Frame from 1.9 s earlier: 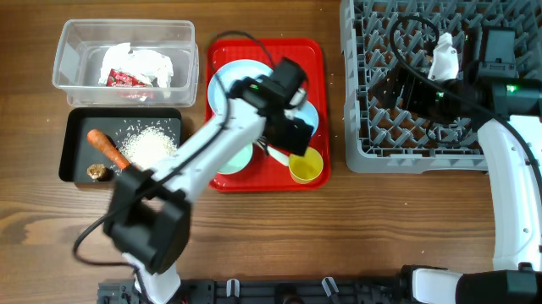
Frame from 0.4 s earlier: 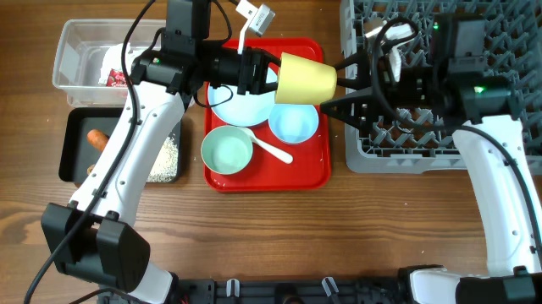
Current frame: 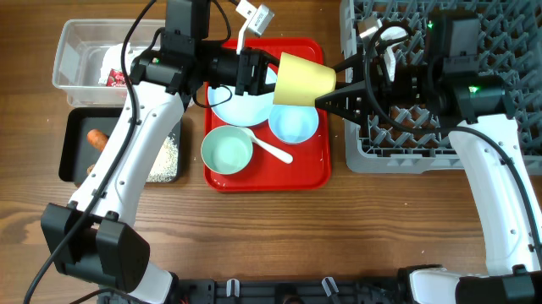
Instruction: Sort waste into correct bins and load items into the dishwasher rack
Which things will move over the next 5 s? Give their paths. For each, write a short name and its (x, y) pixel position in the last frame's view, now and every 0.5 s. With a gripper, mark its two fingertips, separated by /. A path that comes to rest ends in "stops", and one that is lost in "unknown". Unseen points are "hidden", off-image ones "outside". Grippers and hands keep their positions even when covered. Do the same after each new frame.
yellow cup: (304, 80) (313, 72) (348, 69) (371, 107) (381, 132) (374, 137) stops
light blue bowl: (293, 120) (293, 120) (293, 120) (293, 120) (293, 120) (293, 120) (293, 120) (289, 121) (334, 81) (392, 31) (406, 16)
robot's left gripper: (302, 80)/(302, 80) (294, 80)/(301, 82) (268, 77)/(280, 76) (222, 100)/(247, 97) (219, 100)/(245, 97) (118, 99)/(157, 80) (84, 110)/(120, 84) stops
robot's right gripper: (315, 101)/(315, 82) (327, 88)/(330, 71) (356, 82)/(374, 80) (401, 113)/(427, 123) (369, 127)/(407, 138) (343, 96)/(385, 103) (293, 116)/(325, 117) (312, 124)/(314, 125) (342, 83)/(343, 83) (422, 3)/(422, 3) (420, 18)/(420, 18)

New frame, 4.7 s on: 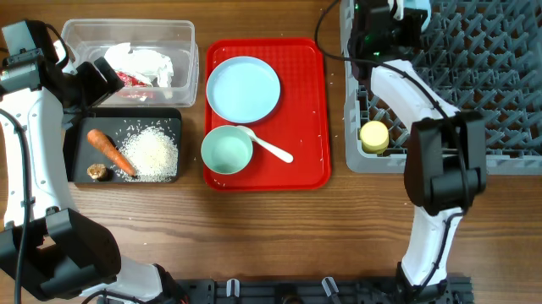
light blue bowl: (415, 11) (400, 20) (385, 29) (373, 36) (373, 36) (373, 36) (373, 36) (373, 36) (373, 36) (373, 36) hidden
mint green bowl: (227, 149) (227, 149) (227, 149) (227, 149) (227, 149) (227, 149) (228, 150) (233, 150) hidden (443, 49) (431, 70)
robot's right gripper: (425, 13)/(426, 13) (399, 26)/(404, 25) (359, 37)/(391, 22) (298, 73)/(335, 55) (233, 143)/(258, 128) (250, 140)/(274, 137) (253, 150)/(254, 150) (268, 125)/(268, 125) (454, 31)/(455, 31) (445, 48)/(445, 47) (436, 64)/(436, 63)

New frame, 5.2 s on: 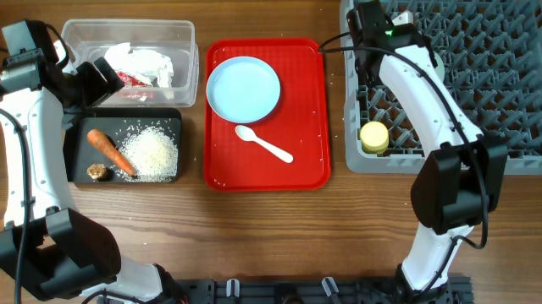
mint green bowl: (428, 70) (405, 70) (378, 95) stops
light blue plate: (243, 89) (243, 89) (243, 89) (243, 89) (243, 89) (243, 89) (246, 96) (273, 73) (356, 13) (426, 22) (424, 40)
robot's right gripper: (433, 63)/(433, 63) (409, 68)/(409, 68) (336, 104)/(371, 82) (265, 71)/(305, 54) (261, 96)/(288, 96) (274, 93)/(280, 94) (279, 95)/(284, 94) (287, 97)/(288, 97) outside (502, 9)/(503, 9) (467, 31)/(467, 31)

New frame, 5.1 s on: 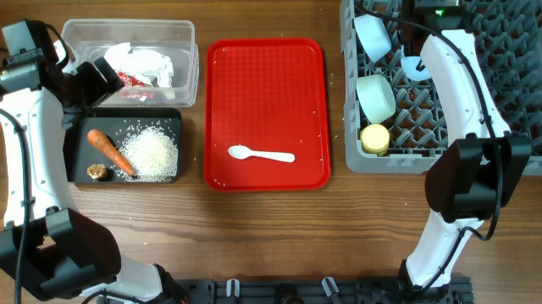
light blue plate: (421, 44) (423, 59) (425, 63) stops
white plastic spoon: (261, 154) (261, 154) (261, 154) (261, 156) (273, 150) (367, 104) (419, 86) (410, 101) (400, 115) (396, 121) (396, 121)
robot's right gripper: (465, 32)/(466, 32) (402, 47)/(448, 48) (306, 74)/(339, 60) (250, 167)/(264, 150) (261, 145)/(262, 144) (352, 37)/(355, 36) (422, 95)/(425, 96) (416, 95)/(419, 95) (406, 90)/(435, 93) (393, 71)/(441, 71) (411, 93)/(468, 88)

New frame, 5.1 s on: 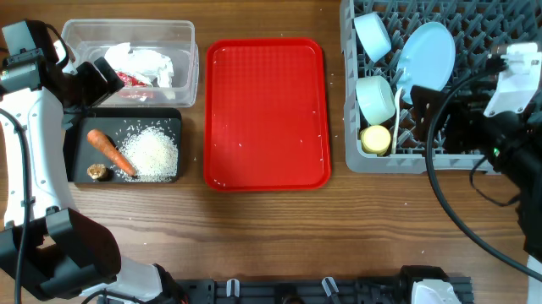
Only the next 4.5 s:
robot's left gripper: (84, 110)/(120, 84) (84, 110)/(120, 84) (84, 110)/(120, 83) (84, 110)/(120, 83) (84, 110)/(120, 83) (94, 93)/(137, 74) (135, 159)/(176, 153) (142, 163)/(182, 159) stops
robot's right gripper: (411, 86)/(468, 80) (376, 135)/(421, 124) (377, 157)/(419, 151) stops

